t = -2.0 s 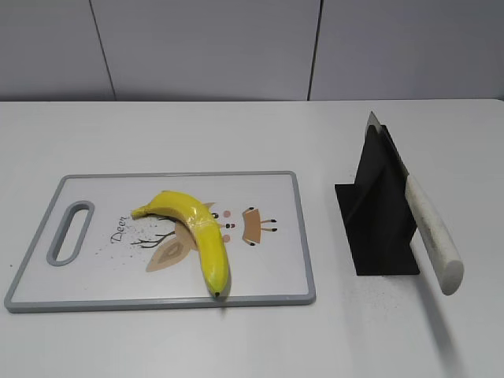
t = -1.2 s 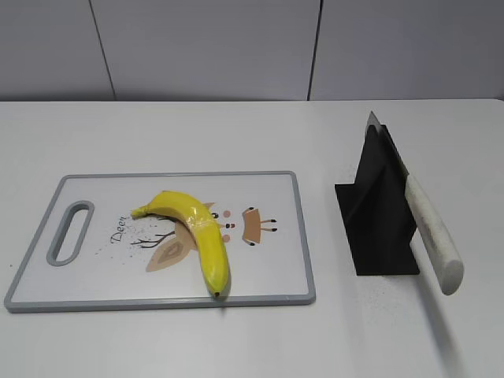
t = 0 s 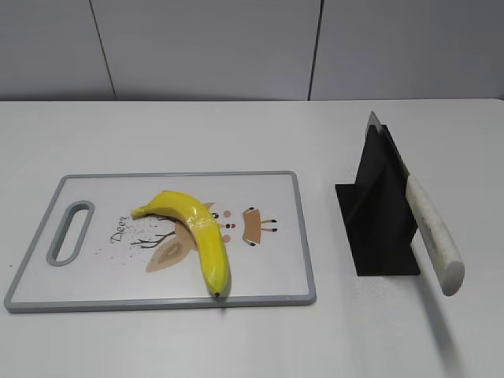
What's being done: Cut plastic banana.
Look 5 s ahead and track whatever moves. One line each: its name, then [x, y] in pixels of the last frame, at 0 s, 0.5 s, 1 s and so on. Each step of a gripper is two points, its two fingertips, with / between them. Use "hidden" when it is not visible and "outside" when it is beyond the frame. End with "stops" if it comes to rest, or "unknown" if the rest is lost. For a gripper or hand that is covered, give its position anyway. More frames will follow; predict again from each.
knife with white handle: [410, 191] [410, 191] [410, 191] [414, 171] [421, 124] [429, 77] [389, 64] [317, 85] [239, 126] [223, 114] [219, 122]
robot's left gripper: outside outside outside outside outside outside outside outside [57, 17]/[69, 87] [128, 99]/[123, 155] [132, 136]/[132, 137]
robot's right gripper: outside [448, 211]/[500, 207] [401, 250]/[449, 247] [413, 260]/[432, 260] [422, 233]/[442, 234] [445, 139]/[466, 140] [422, 110]/[439, 106] [372, 120]/[380, 110] [330, 148]/[327, 136] [304, 132]/[300, 120] [300, 140]/[296, 128]

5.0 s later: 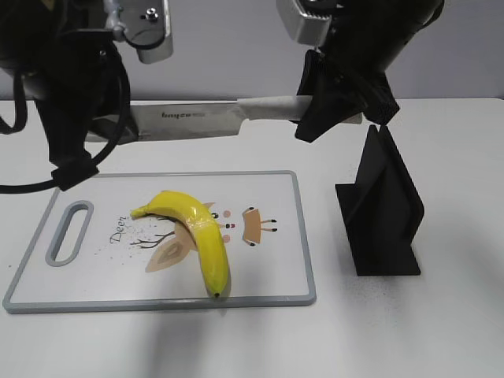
knife with white handle: [219, 118] [225, 165] [229, 211] [221, 172] [211, 114] [222, 119] [258, 89] [337, 31] [414, 51] [425, 119] [419, 158]
robot's left gripper: [132, 134]/[132, 136] [156, 175]/[156, 175] [177, 250]/[177, 250] [169, 207]/[169, 207] [144, 141]/[144, 141] [143, 121]/[142, 158] [87, 49]/[108, 98] outside outside outside outside
robot's right gripper: [301, 138]/[296, 126] [301, 161]/[298, 150] [301, 217]/[298, 207] [299, 188]/[297, 177] [300, 133]/[298, 120] [304, 136]/[303, 125] [318, 128]/[320, 118] [337, 60]/[352, 59] [430, 82]/[450, 83] [431, 161]/[451, 161] [428, 196]/[446, 196]

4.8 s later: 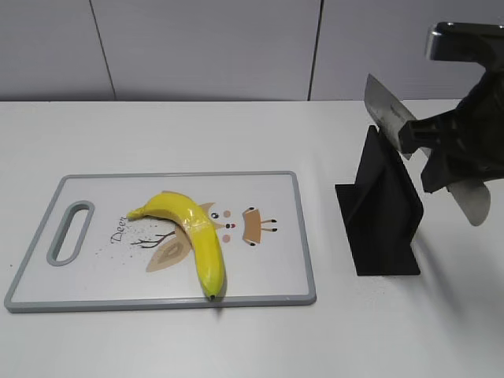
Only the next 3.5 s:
knife with white handle: [421, 145] [415, 177] [408, 187] stops
robot's right gripper: [428, 185]/[447, 185] [421, 214]/[440, 216] [404, 225]/[465, 223] outside outside outside stops

